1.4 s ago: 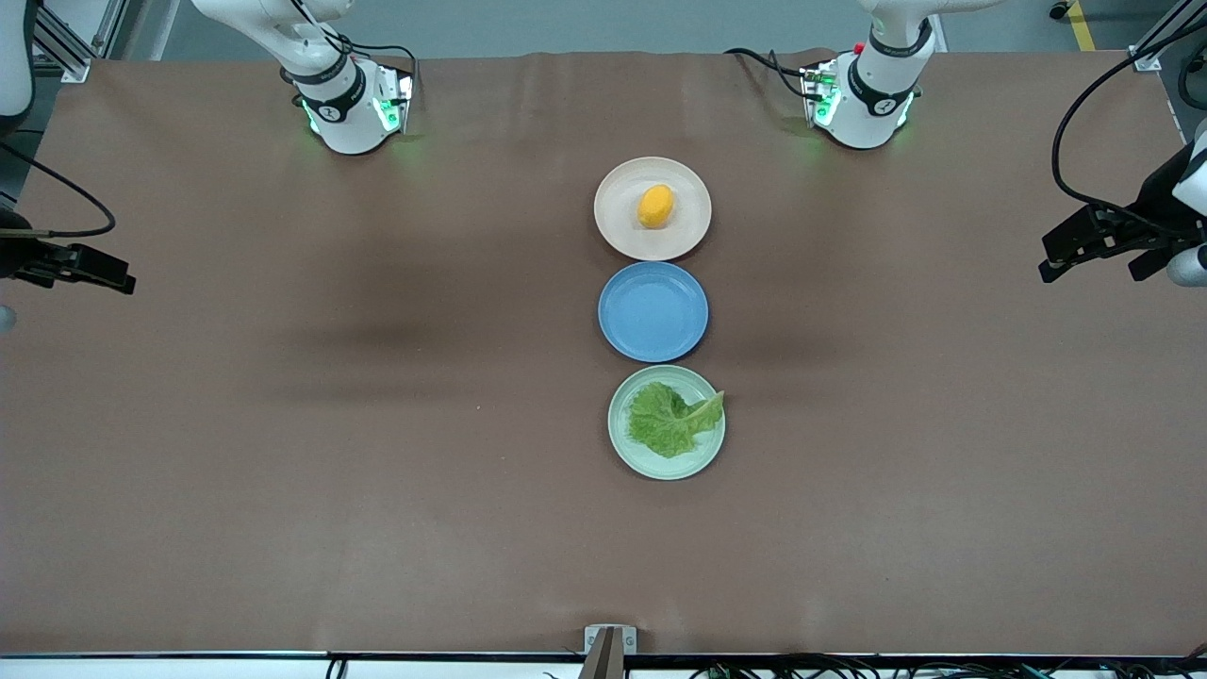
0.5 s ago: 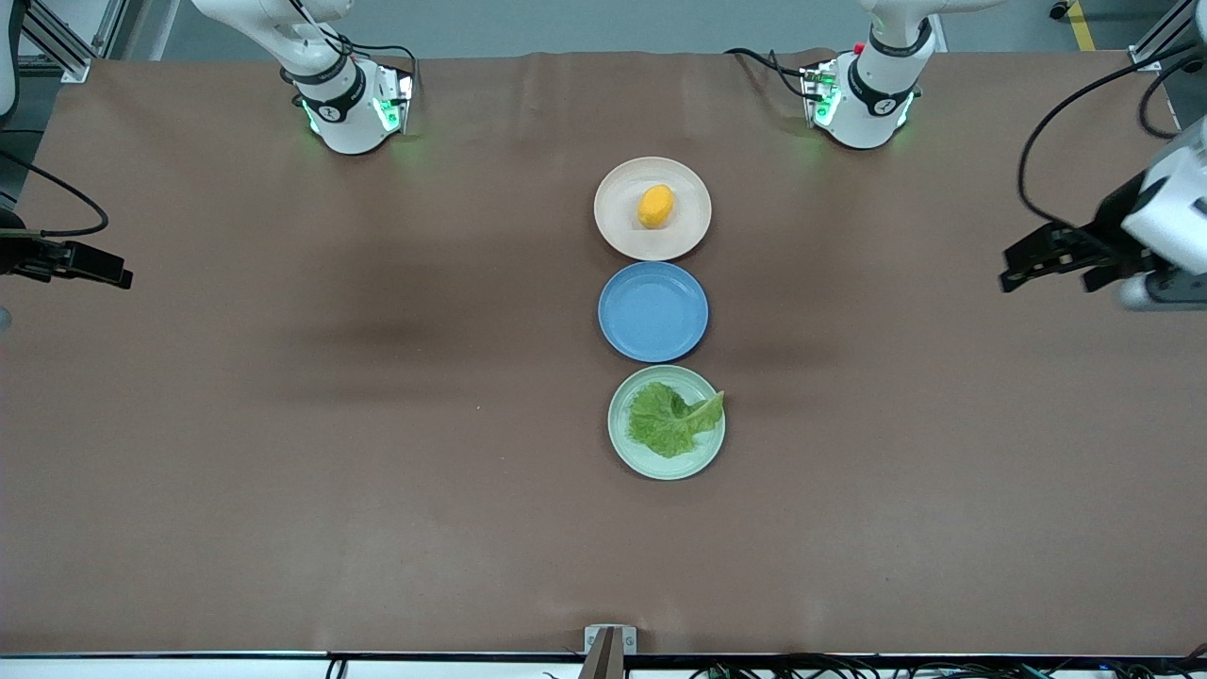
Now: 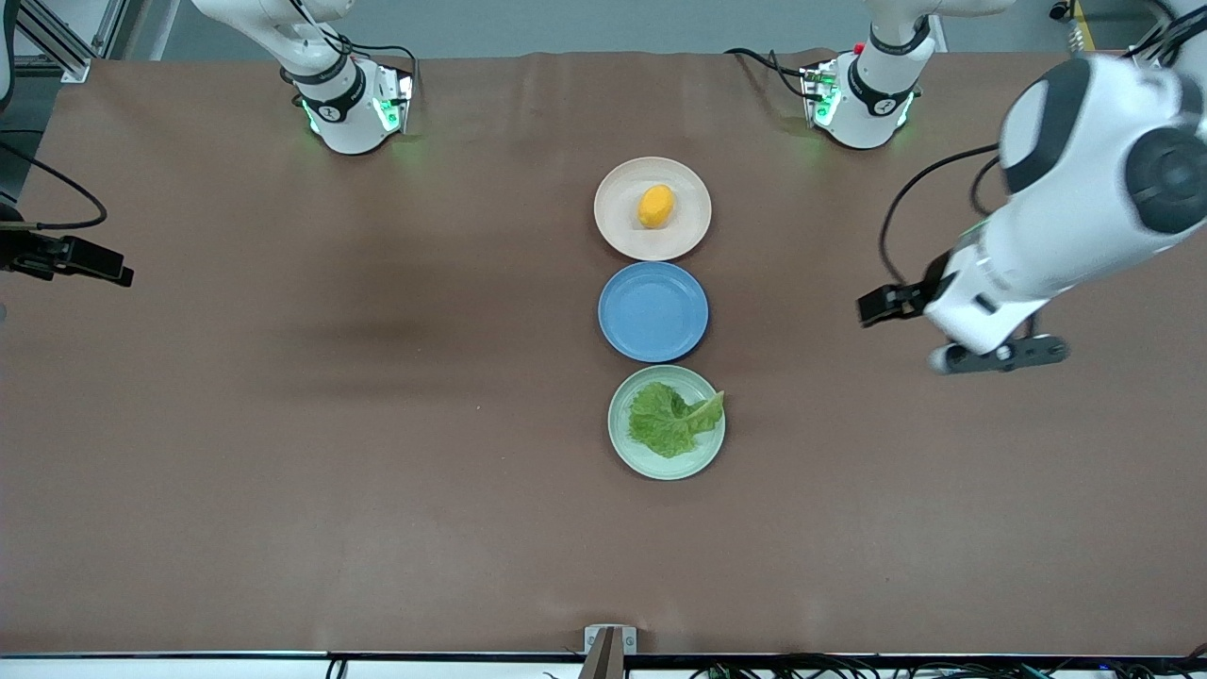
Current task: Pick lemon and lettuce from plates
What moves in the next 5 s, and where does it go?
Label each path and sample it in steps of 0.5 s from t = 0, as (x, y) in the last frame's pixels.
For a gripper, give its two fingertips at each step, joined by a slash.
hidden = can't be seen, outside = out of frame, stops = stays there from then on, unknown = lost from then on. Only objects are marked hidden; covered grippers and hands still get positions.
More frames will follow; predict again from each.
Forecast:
green lettuce leaf: (671, 419) (671, 419) (671, 419) (671, 419) (670, 420) (670, 421) (671, 421) (673, 422) (715, 412) (806, 386) (850, 372)
robot's left gripper: (866, 320)/(932, 314) (753, 364)/(810, 347) (678, 390)/(728, 369) (645, 415)/(686, 389) (644, 418)/(683, 394) (649, 416)/(677, 399) (655, 412)/(671, 402) (660, 412)/(663, 409) (713, 400)/(716, 397) (822, 376)/(824, 372) (844, 359)/(846, 356)
robot's right gripper: (55, 273)/(128, 279) (52, 255)/(124, 260) (53, 236)/(124, 241) (55, 236)/(126, 240) (55, 238)/(126, 242) (52, 241)/(125, 242) (47, 241)/(122, 241) (49, 241)/(124, 240) (55, 241)/(128, 240) (64, 241)/(137, 239) (67, 238)/(140, 236)

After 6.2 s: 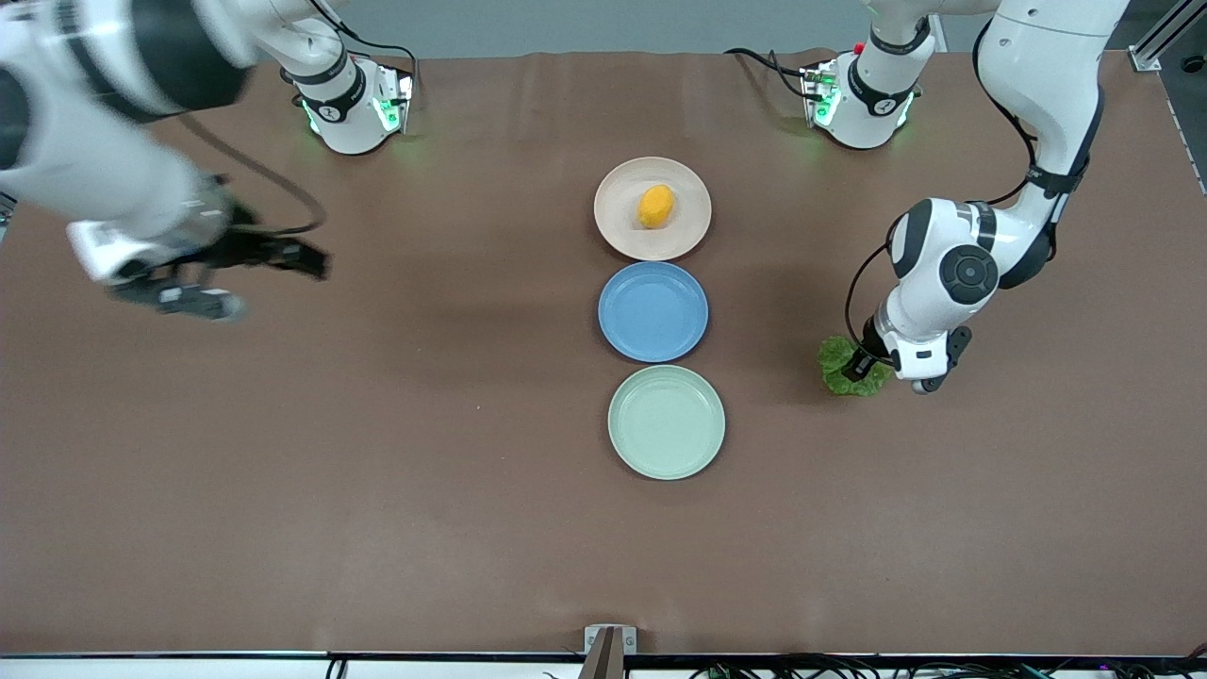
yellow lemon: (654, 206) (654, 206) (654, 206) (654, 206) (654, 207) (626, 223) (578, 247) (424, 320) (335, 356) stops
robot's left gripper: (848, 372)/(866, 347) (857, 377)/(902, 357) (872, 352)/(928, 353) (951, 307)/(1017, 311) (999, 268)/(1074, 271) (1024, 262)/(1104, 266) (1041, 264)/(1121, 267) (1037, 265)/(1118, 269) (1038, 266)/(1119, 269) (1042, 268)/(1122, 271) (1046, 266)/(1129, 270)
robot's right gripper: (262, 260)/(326, 272) (497, 218)/(551, 238) (594, 196)/(639, 219) (628, 191)/(668, 212) (636, 196)/(672, 217) (639, 207)/(663, 222) (572, 239)/(604, 253) (403, 322)/(438, 329) (314, 357)/(348, 358) (320, 355)/(352, 354) (327, 356)/(359, 352)

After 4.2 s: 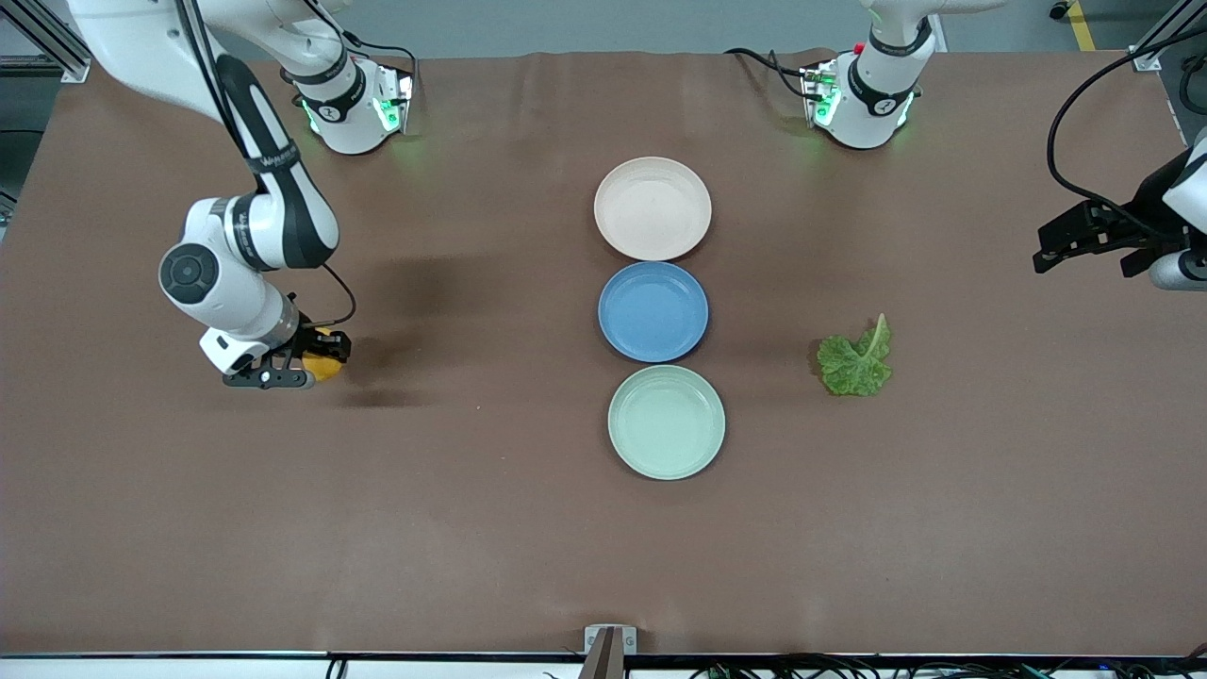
robot's right gripper: (308, 357)/(340, 357) (326, 356)/(358, 354) (327, 356)/(358, 353) (325, 355)/(356, 352) (311, 357)/(359, 352) (247, 339)/(302, 336) (165, 296)/(227, 296) (73, 283)/(143, 288) (66, 277)/(135, 282) (68, 268)/(138, 272) (81, 246)/(151, 248)

